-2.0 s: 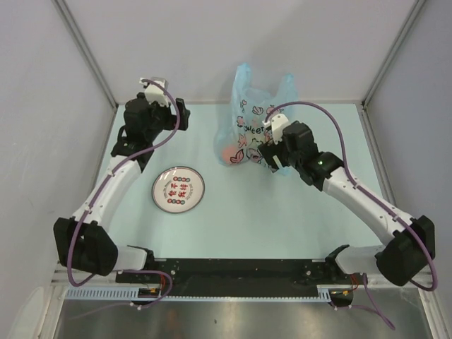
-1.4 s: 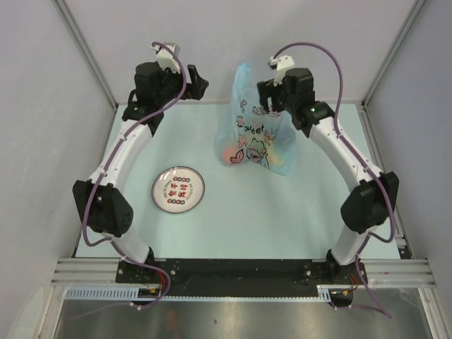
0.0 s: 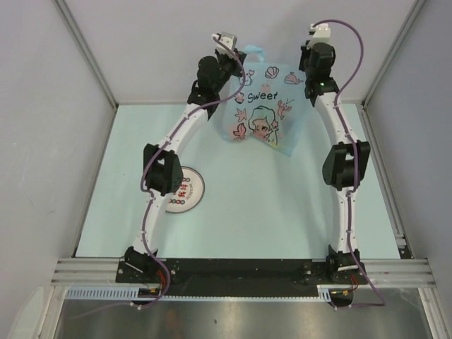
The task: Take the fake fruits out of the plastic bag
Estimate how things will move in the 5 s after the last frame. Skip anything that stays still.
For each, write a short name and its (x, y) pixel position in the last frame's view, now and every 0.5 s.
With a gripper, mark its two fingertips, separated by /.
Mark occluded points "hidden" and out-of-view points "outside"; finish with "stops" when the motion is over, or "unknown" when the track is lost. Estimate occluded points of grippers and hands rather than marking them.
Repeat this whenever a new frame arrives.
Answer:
light blue plastic bag: (266, 103) (274, 130) (269, 145) (271, 149) (273, 148) (273, 145) (267, 144) (259, 144) stops
orange fruit: (237, 131) (244, 148) hidden hidden hidden hidden hidden (239, 149) (243, 152) hidden (246, 148)
pink-orange peach: (261, 131) (269, 147) (265, 163) (265, 165) (266, 165) (266, 163) (265, 160) (264, 160) (264, 161) (265, 161) (263, 156)
robot's left gripper: (245, 52)/(245, 52) (238, 105)/(244, 111) (219, 140)/(234, 152) (232, 125)/(243, 149) (274, 134)/(275, 160) (251, 152)/(254, 163) (240, 141)/(240, 141) (229, 152)/(229, 152) (233, 157)/(233, 157) (235, 156)/(235, 156) (238, 158)/(238, 158)
robot's right gripper: (307, 54)/(307, 54) (319, 104)/(320, 104) (292, 127)/(312, 119) (280, 130)/(289, 125) (296, 143)/(307, 140) (294, 132)/(305, 127) (267, 151)/(271, 149) (269, 188)/(271, 187) (257, 162)/(271, 156) (258, 163)/(275, 157) (248, 147)/(267, 143)

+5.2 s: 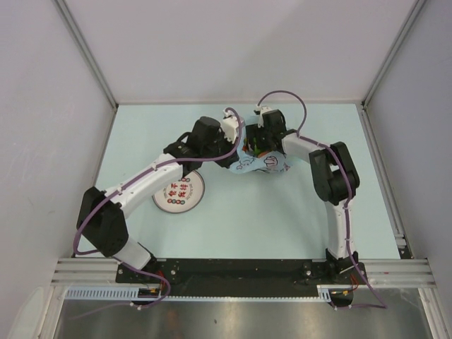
light blue plastic bag: (261, 147) (264, 142) (268, 137) (271, 132) (269, 135) (266, 132) (266, 129) (267, 128) (266, 130) (266, 131) (268, 134)
white plate with red print: (178, 189) (178, 189) (178, 189) (178, 189) (178, 189) (192, 188) (221, 185) stops
small green watermelon: (256, 146) (235, 149) (210, 152) (191, 154) (198, 152) (216, 153) (224, 166) (216, 180) (214, 186) (228, 190) (234, 179)
orange fruit: (246, 148) hidden hidden hidden hidden hidden hidden hidden hidden (235, 150) (236, 150)
robot's left gripper: (238, 158)/(238, 158) (247, 144)/(247, 144) (208, 114)/(228, 121) (125, 156)/(148, 147) (141, 192)/(157, 180) (172, 186)/(176, 184) (182, 189)/(196, 183) (167, 172)/(183, 165) (165, 174)/(181, 166) (180, 120)/(197, 121) (251, 106)/(266, 114)
robot's right gripper: (249, 147)/(265, 143) (265, 123)/(280, 120) (241, 142)/(252, 127) (180, 168)/(191, 151) (190, 162)/(203, 149) (209, 161)/(223, 151) (213, 172)/(227, 161) (207, 188)/(219, 175) (199, 196)/(210, 181) (229, 136)/(244, 117) (275, 135)/(295, 129)

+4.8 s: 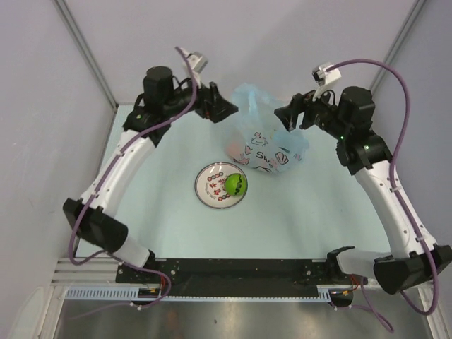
light blue plastic bag: (266, 131) (270, 138) (275, 142) (272, 146) (266, 151) (264, 148) (262, 143) (263, 143) (261, 146) (260, 145) (260, 140)
small green watermelon: (235, 184) (232, 173) (216, 174) (209, 182) (210, 183) (211, 180) (209, 179) (211, 177) (218, 176) (220, 174) (220, 173)
orange fruit: (235, 150) (236, 150) (239, 150) (239, 153) hidden hidden (239, 150) (239, 150) (238, 152) (241, 151) (247, 149)
yellow banana: hidden (275, 138) (275, 147) (274, 147) hidden hidden hidden (270, 141) stops
robot's left gripper: (221, 98)/(237, 108) (261, 117)/(261, 117) (247, 146)/(247, 146) (242, 157)/(242, 157) (228, 173)/(228, 173) (227, 167)/(227, 167) (232, 158)/(232, 158) (233, 155)/(233, 155) (223, 166)/(223, 166) (225, 166)/(225, 166) (231, 158)/(231, 158)
robot's right gripper: (273, 111)/(292, 102) (294, 134)/(297, 134) (317, 138)/(323, 137) (264, 153)/(266, 152) (262, 166)/(269, 161) (246, 152)/(259, 146) (242, 138)/(255, 128) (245, 137)/(260, 128) (234, 144)/(246, 142) (229, 148)/(241, 147) (247, 132)/(259, 130)

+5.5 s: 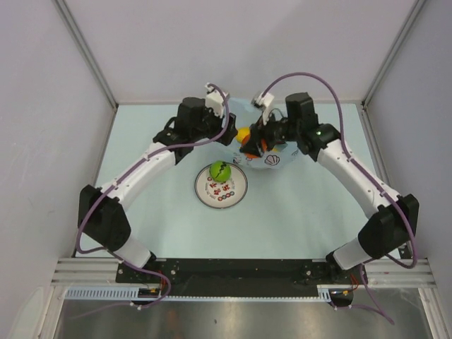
light blue plastic bag: (261, 136) (263, 134) (259, 134) (257, 133) (262, 131) (261, 137) (263, 148) (263, 152) (265, 150) (265, 145) (263, 143)
orange fruit: (253, 147) (228, 191) (235, 184) (237, 183) (226, 190) (215, 189) stops
robot's left gripper: (218, 122)/(236, 131) (170, 119)/(194, 129) (163, 131)/(186, 140) (166, 133)/(187, 142) (187, 132)/(206, 140) (227, 115)/(245, 125) (237, 140)/(237, 140) (233, 163)/(233, 163) (236, 164)/(236, 164) (239, 160)/(239, 160) (242, 156)/(242, 156)
robot's right gripper: (240, 150)/(248, 138) (214, 207)/(216, 189) (226, 185)/(235, 173) (228, 189)/(238, 176) (232, 186)/(245, 167) (261, 144)/(271, 136) (268, 170)/(275, 167) (270, 172)/(278, 168) (252, 158)/(262, 151) (262, 142)/(274, 136) (246, 139)/(260, 129)

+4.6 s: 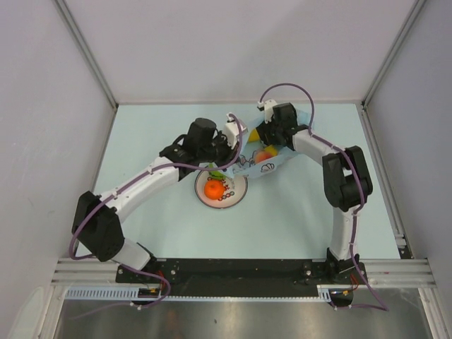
light blue plastic bag: (266, 144) (262, 143) (260, 143) (265, 145) (271, 146) (273, 146) (261, 137) (266, 135) stops
yellow mango: (256, 135) (256, 136) (255, 138) (262, 145) (278, 145) (273, 136) (250, 166) (246, 169) (242, 173) (238, 173) (234, 175)
robot's left gripper: (240, 160)/(240, 160) (243, 156)/(243, 156) (241, 152)/(241, 152) (244, 152)/(244, 152) (247, 148)/(247, 148) (248, 146)/(248, 146) (244, 120)/(244, 120) (248, 118)/(248, 118) (251, 118)/(251, 118) stops
robot's right gripper: (261, 141)/(274, 134) (243, 140)/(256, 128) (238, 144)/(248, 128) (251, 149)/(261, 134) (269, 153)/(280, 146) (261, 139)/(271, 125) (237, 174)/(242, 161) (233, 168)/(243, 167) (232, 170)/(244, 172) (228, 169)/(239, 172) (228, 166)/(243, 170)

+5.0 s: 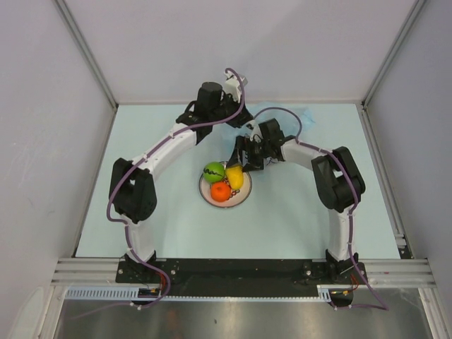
light blue plastic bag: (266, 134) (266, 137) (264, 138) (266, 140) (266, 142) (266, 143) (268, 143) (269, 143) (269, 143) (265, 140) (265, 139)
pink-orange peach: hidden hidden hidden (265, 153) (265, 154) (264, 155) (264, 154) (264, 153) (267, 135) (262, 162) (245, 185)
robot's left gripper: (252, 117)/(252, 117) (251, 117)/(251, 117) (251, 122)/(251, 122) (249, 136)/(249, 136) (253, 145)/(253, 145) (251, 146)/(251, 146) (250, 152)/(250, 152) (251, 153)/(251, 153) (252, 146)/(252, 146) (253, 139)/(253, 139) (251, 139)/(251, 139)
robot's right gripper: (228, 166)/(243, 170) (256, 156)/(269, 153) (269, 146)/(269, 146) (281, 165)/(281, 165) (273, 166)/(273, 166) (272, 174)/(275, 173) (262, 156)/(277, 153) (261, 154)/(269, 152) (266, 138)/(276, 132) (264, 168)/(272, 156) (250, 194)/(250, 180)

